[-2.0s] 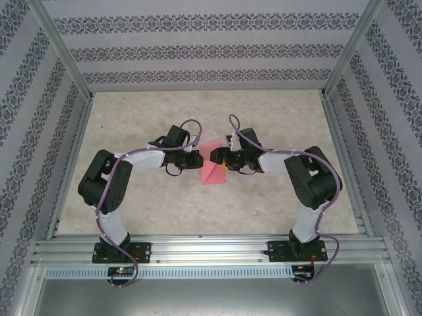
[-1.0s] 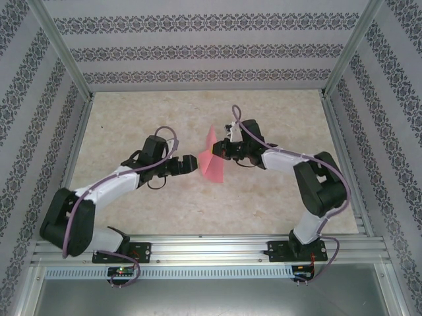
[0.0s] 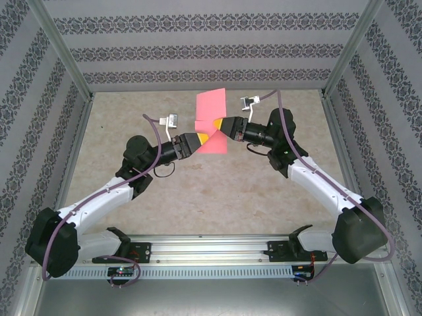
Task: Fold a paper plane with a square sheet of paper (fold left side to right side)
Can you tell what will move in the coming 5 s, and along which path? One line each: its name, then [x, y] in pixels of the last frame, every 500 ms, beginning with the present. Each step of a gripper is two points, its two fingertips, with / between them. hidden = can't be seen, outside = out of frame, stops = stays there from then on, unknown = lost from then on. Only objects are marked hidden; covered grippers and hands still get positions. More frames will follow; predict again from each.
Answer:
pink paper sheet: [212, 122] [212, 121] [214, 126] [203, 140] [214, 170] [211, 178] [211, 178] [211, 178] [206, 178] [203, 177] [203, 177]
robot's left gripper: [206, 138]/[208, 137] [208, 139]/[208, 138] [209, 146]/[209, 146] [196, 162]/[196, 162] [203, 178]/[204, 179] [218, 181]/[232, 187] [178, 173]/[194, 171] [166, 170]/[184, 166] [163, 170]/[181, 166] [162, 170]/[180, 166] [165, 177]/[183, 171]
robot's right gripper: [214, 124]/[214, 124] [214, 123]/[214, 123] [226, 123]/[231, 125] [266, 136]/[283, 146] [273, 137]/[291, 149] [264, 144]/[281, 157] [223, 163]/[240, 171] [211, 164]/[232, 170] [208, 165]/[229, 171] [193, 159]/[213, 163] [204, 157]/[219, 160]

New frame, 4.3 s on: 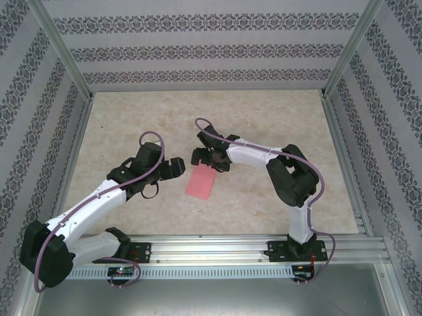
robot's left gripper: [162, 170]/[181, 165] [163, 174]/[181, 170] [171, 179]/[186, 172] [175, 182]/[190, 174] [182, 181]/[193, 175] [191, 180]/[200, 174] [193, 180]/[203, 175] stops
robot's right gripper: [197, 162]/[218, 167] [197, 157]/[218, 160] [203, 159]/[211, 161] [205, 160]/[212, 162] [210, 160]/[214, 161] stops

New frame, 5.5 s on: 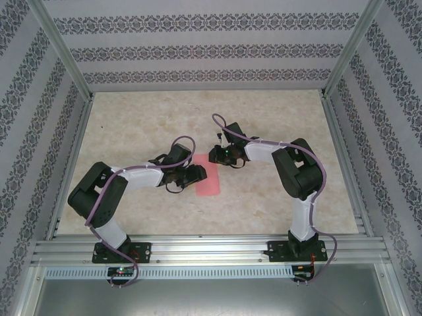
robot's left gripper: [195, 182]/[205, 177] [200, 181]/[207, 177] [202, 181]/[202, 180] [202, 180]/[202, 180] [202, 180]/[202, 180] [202, 180]/[202, 180] [202, 180]/[202, 180] [197, 182]/[203, 178] [182, 176]/[191, 168] [190, 165]/[197, 160] [189, 157]/[197, 152]
robot's right gripper: [209, 160]/[213, 161] [209, 160]/[213, 161] [211, 159]/[219, 161] [212, 180]/[221, 176] [200, 203]/[208, 194] [198, 198]/[202, 191] [199, 192]/[199, 191] [199, 191]/[199, 190] [198, 190]/[198, 190] [198, 193]/[202, 187] [201, 202]/[209, 179]

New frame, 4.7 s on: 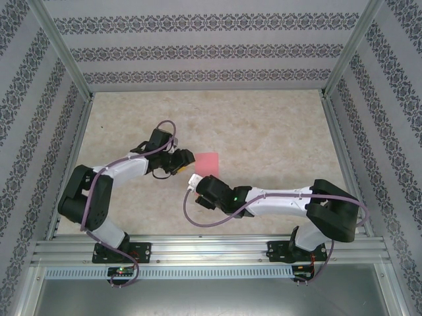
robot's left gripper: [185, 167]/[193, 161] [196, 155]/[204, 150] [206, 160]/[214, 155] stops
robot's right gripper: [200, 196]/[207, 183] [205, 206]/[210, 182] [210, 209]/[209, 186] [208, 204]/[206, 184] [203, 201]/[202, 182] [203, 201]/[202, 182] [199, 193]/[199, 179] [199, 192]/[199, 178] [207, 193]/[206, 178] [202, 192]/[201, 178] [199, 194]/[198, 180]

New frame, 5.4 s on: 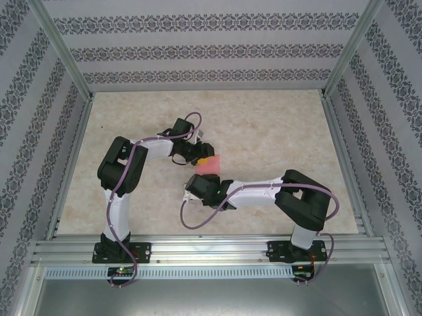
robot's right gripper: [207, 191]/[207, 180] [205, 195]/[205, 184] [202, 196]/[202, 185] [200, 194]/[199, 183] [199, 189]/[199, 183] [198, 190]/[198, 190] [199, 191]/[199, 191] [202, 187]/[202, 186] [202, 185]/[202, 185] [208, 182]/[208, 182] [214, 177]/[214, 177]

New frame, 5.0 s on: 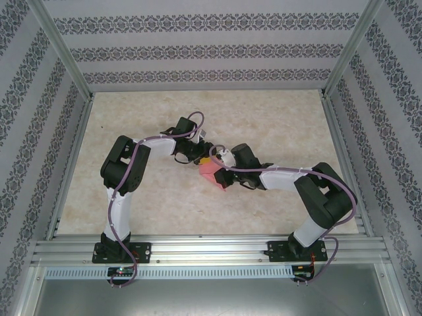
robot's left gripper: [209, 161]/[216, 156] [209, 161]/[216, 156] [210, 161]/[216, 156] [210, 161]/[217, 156] [210, 161]/[216, 156] [209, 160]/[217, 156] [201, 160]/[209, 155] [208, 169]/[214, 165] [208, 172]/[214, 168] [206, 175]/[213, 172] [207, 175]/[213, 172]
robot's right gripper: [214, 177]/[214, 177] [217, 174]/[217, 174] [218, 177]/[218, 177] [219, 176]/[219, 176] [218, 176]/[218, 176] [218, 177]/[218, 177] [218, 177]/[218, 177] [217, 177]/[218, 177] [217, 177]/[217, 177] [217, 176]/[217, 176] [220, 169]/[225, 168]

